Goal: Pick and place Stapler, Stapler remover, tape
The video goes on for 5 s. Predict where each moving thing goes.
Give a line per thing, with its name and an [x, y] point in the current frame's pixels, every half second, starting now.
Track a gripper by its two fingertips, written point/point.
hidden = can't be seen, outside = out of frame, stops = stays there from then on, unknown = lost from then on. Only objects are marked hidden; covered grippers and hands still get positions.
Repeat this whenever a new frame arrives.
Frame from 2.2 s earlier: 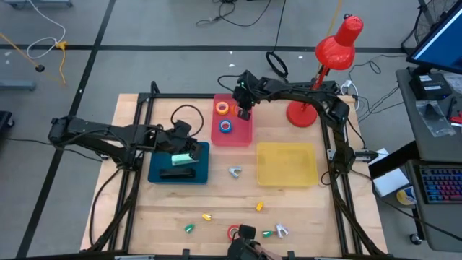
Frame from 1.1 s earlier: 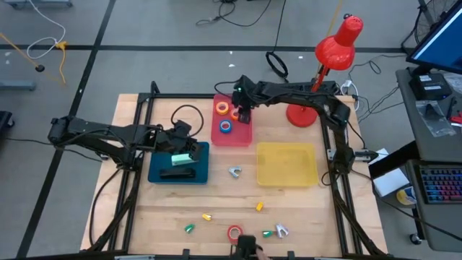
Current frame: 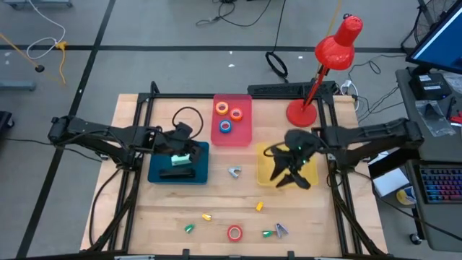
red tape roll: [235, 233] [235, 233] [235, 233] [235, 233] hidden hidden hidden hidden [249, 199] [254, 192] [260, 184]
robot's left gripper: [201, 143]/[208, 149] [214, 161]/[217, 169] [217, 197]/[220, 210] [233, 219]/[238, 231] [229, 220]/[238, 229] [226, 224]/[235, 233] [224, 227]/[231, 234] [233, 232]/[235, 233] [248, 200]/[249, 201] [264, 185]/[265, 186] [264, 179]/[265, 180]
robot's right gripper: [275, 187]/[271, 181] [269, 192]/[264, 186] [264, 187]/[261, 181] [268, 191]/[263, 185] [272, 196]/[267, 190] [272, 196]/[267, 190] [272, 196]/[266, 189] [272, 196]/[266, 189] [282, 209]/[275, 201] [270, 187]/[269, 177] [269, 180]/[269, 170]

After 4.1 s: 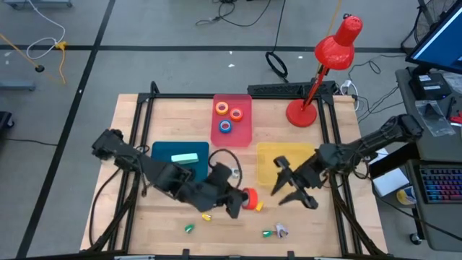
red tape roll: [249, 199] [255, 191] [261, 183] [267, 176] [266, 169] [259, 145] [256, 122] hidden hidden hidden hidden
robot's left gripper: [249, 194]/[251, 195] [264, 183]/[265, 184] [264, 178]/[265, 179] [268, 174]/[269, 174] [257, 172]/[261, 178] [200, 125]/[209, 131] [166, 105]/[175, 111] [170, 117]/[176, 123] [182, 129]/[185, 135] [189, 129]/[191, 135] [188, 126]/[190, 132]
robot's right gripper: [278, 205]/[272, 196] [269, 185]/[268, 174] [269, 180]/[269, 170] [266, 174]/[267, 165] [262, 167]/[262, 165] [258, 138]/[259, 136] [246, 111]/[247, 110] [236, 114]/[236, 112] [241, 123]/[242, 122] stops

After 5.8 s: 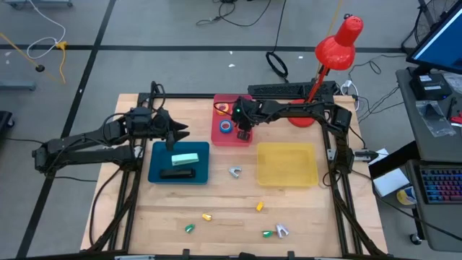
robot's left gripper: [188, 127]/[190, 133] [188, 127]/[190, 133] [188, 128]/[190, 134] [188, 128]/[190, 134] [189, 131]/[191, 135] [190, 147]/[191, 152] [189, 157]/[189, 163] [189, 156]/[189, 162] [192, 161]/[190, 168] [195, 211]/[194, 216] [180, 223]/[187, 226]
robot's right gripper: [240, 125]/[241, 122] [240, 128]/[241, 124] [238, 129]/[239, 124] [240, 129]/[242, 123] [267, 177]/[265, 170] [282, 211]/[279, 205] [267, 208]/[264, 203] [265, 205]/[261, 200] [260, 205]/[256, 199] stops

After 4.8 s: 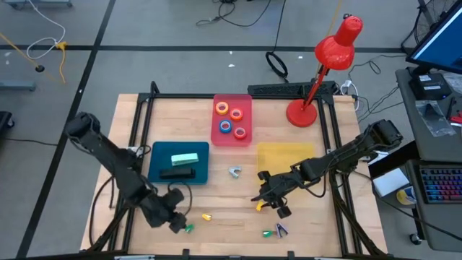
robot's left gripper: [181, 224]/[186, 228] [181, 222]/[188, 225] [185, 218]/[192, 219] [188, 222]/[196, 224] [187, 229]/[195, 233] [186, 229]/[194, 234] [187, 229]/[194, 234] [184, 230]/[191, 235] [184, 227]/[192, 232] [186, 222]/[194, 227] [184, 224]/[190, 230]
robot's right gripper: [260, 207]/[257, 201] [262, 200]/[260, 194] [285, 186]/[283, 180] [293, 172]/[291, 166] stops

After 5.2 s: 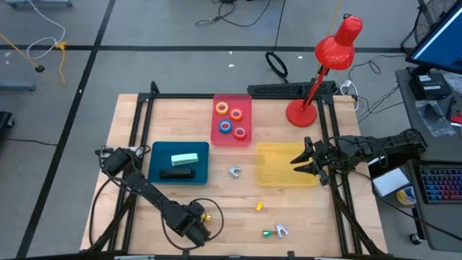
robot's left gripper: [183, 225]/[189, 231] [189, 224]/[191, 226] [182, 165]/[184, 167] [194, 155]/[196, 157] [193, 164]/[195, 166] [193, 164]/[196, 168] [192, 162]/[199, 169] [208, 191]/[211, 203] [208, 210]/[208, 223] stops
robot's right gripper: [292, 169]/[290, 164] [292, 168]/[290, 163] [289, 155]/[289, 150] stops

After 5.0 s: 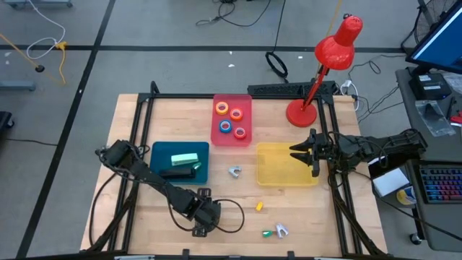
robot's left gripper: [209, 210]/[208, 222] [208, 212]/[208, 217] [210, 188]/[211, 192] [166, 148]/[168, 150] [161, 153]/[163, 155] [163, 153]/[166, 155] [164, 153]/[170, 158] [186, 152]/[192, 158] [231, 176]/[234, 187] [252, 188]/[256, 197] [255, 199]/[262, 207]

